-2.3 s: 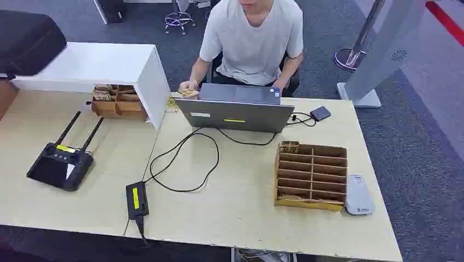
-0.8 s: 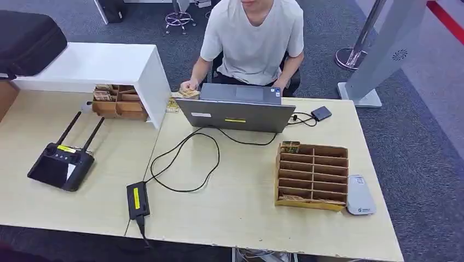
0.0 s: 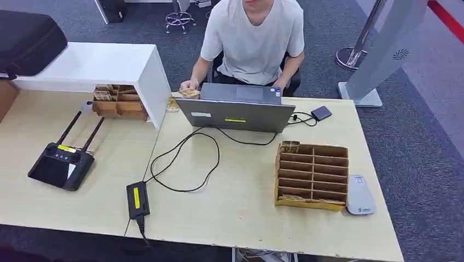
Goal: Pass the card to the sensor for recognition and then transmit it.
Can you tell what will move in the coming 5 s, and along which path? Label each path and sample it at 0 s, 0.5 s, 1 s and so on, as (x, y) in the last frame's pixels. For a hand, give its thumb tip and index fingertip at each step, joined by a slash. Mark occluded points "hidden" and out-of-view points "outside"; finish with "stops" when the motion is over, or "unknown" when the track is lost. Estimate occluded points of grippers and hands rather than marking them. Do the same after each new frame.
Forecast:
yellow printed card: (188, 93) (188, 93) (188, 93) (196, 91) (306, 83) (323, 107) (323, 107) (323, 107) hidden hidden hidden
five-fingered robot hand: outside outside outside (444, 128)/(445, 72) (352, 130)/(337, 94) (336, 122)/(313, 93) (333, 119)/(313, 95) (332, 118)/(318, 102) (333, 118)/(325, 110) (333, 117)/(325, 110) (370, 118)/(362, 109)
human hand on the left: (192, 89)/(182, 92) (192, 89)/(182, 92) (192, 89)/(182, 92) (198, 88)/(189, 90) (294, 76)/(293, 85) (310, 99)/(304, 105) (309, 99)/(304, 104) (312, 100)/(310, 108) (310, 83)/(312, 92) (261, 42)/(261, 51) (231, 60)/(229, 68)

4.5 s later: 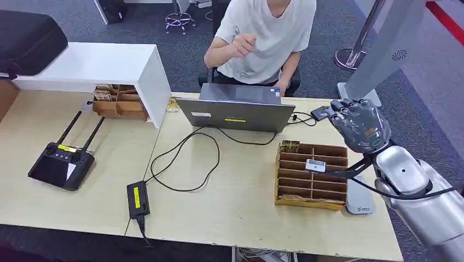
yellow printed card: hidden hidden (422, 117) (427, 132) (416, 145) (396, 165) (386, 194) (389, 213) (394, 217) (367, 197) (343, 185)
brown cardboard divider box: (311, 176) (311, 176) (311, 176) (311, 176) (311, 176) (311, 176) (311, 176) (311, 176) (311, 176) (311, 176) (301, 169)
tan printed card: (292, 198) (292, 198) (292, 198) (292, 198) (292, 198) (292, 198) (292, 198) (292, 198) (292, 198) (292, 198) (281, 189)
five-fingered robot hand: (333, 117)/(326, 110) (372, 118)/(365, 109) (412, 119)/(404, 109) (428, 130)/(421, 118) (413, 139)/(404, 127) (389, 159)/(378, 147) (378, 189)/(366, 177) (382, 208)/(371, 196) (387, 212)/(378, 201) (361, 192)/(352, 182) (338, 181)/(328, 171)
human hand on the left: (254, 40)/(254, 49) (229, 62)/(227, 69) (204, 84)/(200, 90) (195, 91)/(191, 96) stops

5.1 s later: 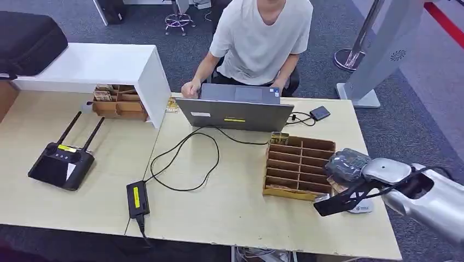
yellow printed card: (340, 184) (334, 180) (339, 180) (356, 185) (367, 189) (369, 168) (368, 141) (362, 116) (346, 97) (320, 90) hidden
five-fingered robot hand: (335, 180)/(326, 170) (329, 176)/(320, 166) (334, 177)/(324, 167) (351, 181)/(342, 171) (362, 185)/(353, 175) (365, 166)/(356, 155) (366, 141)/(357, 129) (362, 117)/(353, 105) (347, 99)/(338, 87) (319, 91)/(310, 78) (303, 90)/(293, 76)
human hand on the left: (194, 90)/(191, 96) (194, 90)/(191, 96) (194, 90)/(191, 96) (194, 90)/(191, 96) (194, 90)/(191, 96) (201, 84)/(197, 89) (208, 76)/(205, 81) (238, 75)/(235, 81) (293, 82)/(293, 92) (311, 80)/(315, 103) (297, 86)/(300, 96)

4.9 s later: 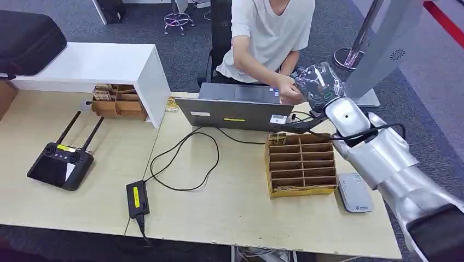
yellow printed card: hidden hidden (268, 71) (235, 77) (189, 87) (185, 89) (188, 92) (190, 93) (182, 97) (172, 105) (171, 104)
gray card reader: (355, 193) (355, 193) (355, 193) (355, 193) (356, 196) (361, 209) (362, 213) stops
five-fingered robot hand: (304, 90)/(294, 77) (301, 89)/(288, 72) (298, 89)/(283, 68) (298, 89)/(283, 67) (304, 91)/(292, 69) (332, 95)/(319, 72) (374, 112)/(352, 74) (412, 132)/(378, 80) (404, 190)/(370, 136) (380, 253)/(356, 202) (360, 256)/(337, 209)
human hand on the left: (300, 87)/(302, 98) (286, 81)/(288, 89) (271, 75)/(275, 81) (236, 79)/(234, 82) (195, 87)/(185, 89) (190, 89)/(180, 89) (192, 91)/(183, 92) (193, 91)/(185, 94) (186, 94)/(178, 97) (176, 101)/(169, 105) (175, 108)/(168, 111)
human hand on the right: (272, 88)/(276, 93) (271, 87)/(275, 93) (270, 86)/(274, 93) (297, 111)/(303, 119) (335, 152)/(348, 163) (339, 177)/(367, 187) (326, 122)/(339, 132) (305, 76)/(305, 86) (281, 80)/(282, 88) (278, 89)/(281, 96) (278, 89)/(281, 96)

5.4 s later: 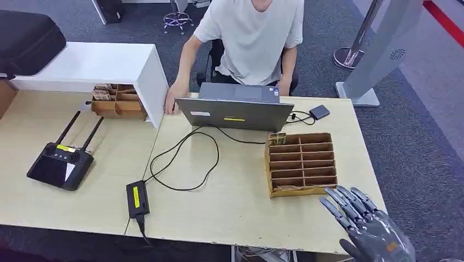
five-fingered robot hand: (341, 242)/(321, 199) (318, 228)/(299, 188) (307, 227)/(290, 187) (302, 226)/(285, 187) (297, 222)/(280, 185) (291, 219)/(276, 181) (284, 215)/(271, 177) (281, 214)/(268, 176) (278, 214)/(264, 176) (274, 214)/(260, 176) (272, 213)/(258, 176)
human hand on the left: (176, 109)/(168, 112) (208, 78)/(204, 82) (221, 83)/(217, 87) (237, 82)/(234, 86) stops
human hand on the right: (278, 89)/(281, 96) (275, 88)/(278, 95) (264, 85)/(265, 91) (251, 83)/(249, 87) stops

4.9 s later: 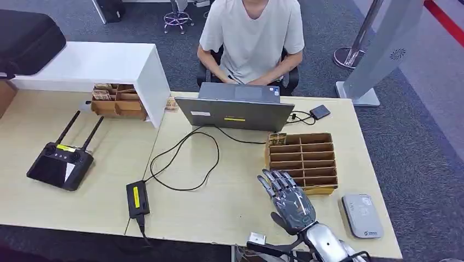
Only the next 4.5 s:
five-fingered robot hand: (272, 214)/(258, 177) (272, 210)/(258, 173) (282, 201)/(271, 166) (290, 192)/(282, 163) (292, 187)/(288, 170) (292, 185)/(290, 176) (293, 185)/(291, 176) (294, 184)/(291, 174) (299, 160)/(295, 150) (303, 143)/(299, 133)
human hand on the left: (240, 82)/(236, 85) (239, 83)/(236, 86) (238, 83)/(236, 86) (243, 80)/(241, 85) (249, 77)/(246, 83) (250, 76)/(246, 82) (250, 79)/(246, 84) stops

